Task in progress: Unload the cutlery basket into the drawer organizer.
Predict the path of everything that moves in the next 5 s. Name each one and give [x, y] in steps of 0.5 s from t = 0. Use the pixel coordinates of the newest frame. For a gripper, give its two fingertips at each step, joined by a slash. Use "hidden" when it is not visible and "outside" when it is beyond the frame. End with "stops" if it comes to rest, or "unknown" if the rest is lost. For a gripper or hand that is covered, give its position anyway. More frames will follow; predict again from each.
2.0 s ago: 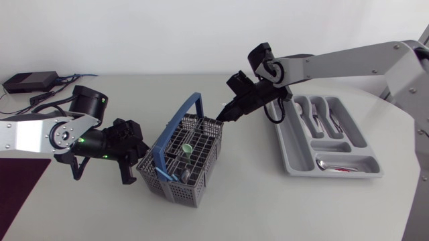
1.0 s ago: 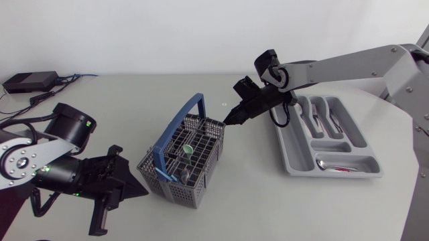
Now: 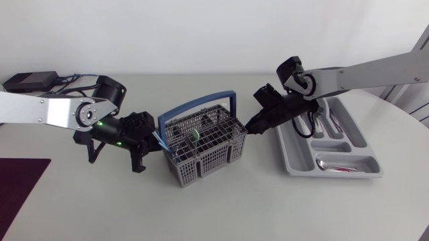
gray cutlery basket with blue handle: [203, 143] [204, 133] [203, 131] stops
light blue straw: [171, 151] [168, 127] stops
light blue straw: [166, 146] [168, 124] [166, 123] stops
small green spoon: [196, 138] [198, 126] [195, 124] stops
robot's left gripper: [165, 152]/[165, 155] [171, 125]/[171, 128] [164, 125]/[165, 128] [142, 116]/[146, 125] [146, 115]/[150, 131] [155, 119]/[158, 134] [158, 118]/[160, 130] [154, 116]/[157, 128] [158, 118]/[160, 127] [159, 122]/[159, 125] [155, 120]/[156, 122]
robot's right gripper: [239, 134]/[239, 134] [241, 143]/[241, 143] [240, 138]/[240, 138] [247, 133]/[256, 125] [250, 143]/[263, 131] [249, 144]/[263, 131] [248, 143]/[262, 130] [246, 143]/[260, 130] [247, 146]/[260, 132] stops

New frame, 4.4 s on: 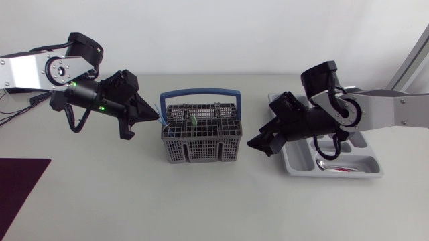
light blue straw: [168, 127] [166, 130] [164, 119] [167, 116] [170, 114] [194, 138] [209, 147] [216, 152] [216, 152] [226, 148] [249, 137]
robot's left gripper: [159, 121]/[159, 125] [156, 123]/[156, 125] [147, 101]/[147, 103] [132, 79]/[132, 82] [121, 64]/[122, 68] [180, 132]/[180, 136] [194, 137]/[194, 141] [197, 138]/[197, 141] [198, 138]/[198, 141] [176, 78]/[183, 101] [137, 76]/[147, 95]
robot's right gripper: [247, 146]/[260, 132] [245, 147]/[259, 133] [244, 146]/[259, 129] [245, 147]/[260, 127] [243, 152]/[261, 124] [230, 167]/[246, 133] [219, 165]/[231, 138] [216, 158]/[221, 148] [215, 160]/[215, 159] [220, 162]/[221, 161] [250, 147]/[251, 146]

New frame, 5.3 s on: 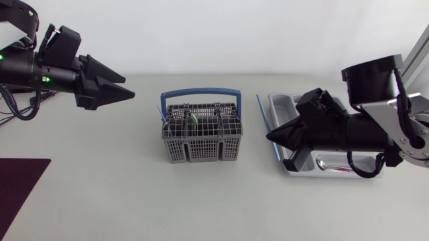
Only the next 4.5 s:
light blue straw: [268, 127] [286, 120] [290, 130] [293, 139] [295, 145] stops
light blue straw: [166, 123] [166, 123] [166, 123] [166, 123] [166, 123] [166, 123] [166, 123] [166, 121] [165, 120] [159, 107]
robot's left gripper: [127, 86]/[137, 105] [129, 100]/[138, 119] [136, 102]/[146, 122] [144, 103]/[153, 125] [153, 105]/[166, 124] [152, 105]/[163, 113] [156, 108]/[163, 113] [159, 111]/[163, 113] [160, 110]/[162, 111] [153, 91]/[156, 93]
robot's right gripper: [268, 137]/[269, 137] [285, 129]/[285, 129] [292, 133]/[293, 133] [292, 140]/[294, 140] [284, 137]/[302, 136] [282, 137]/[301, 137] [281, 136]/[301, 135] [281, 137]/[301, 136] [280, 135]/[301, 135] [273, 130]/[295, 124]

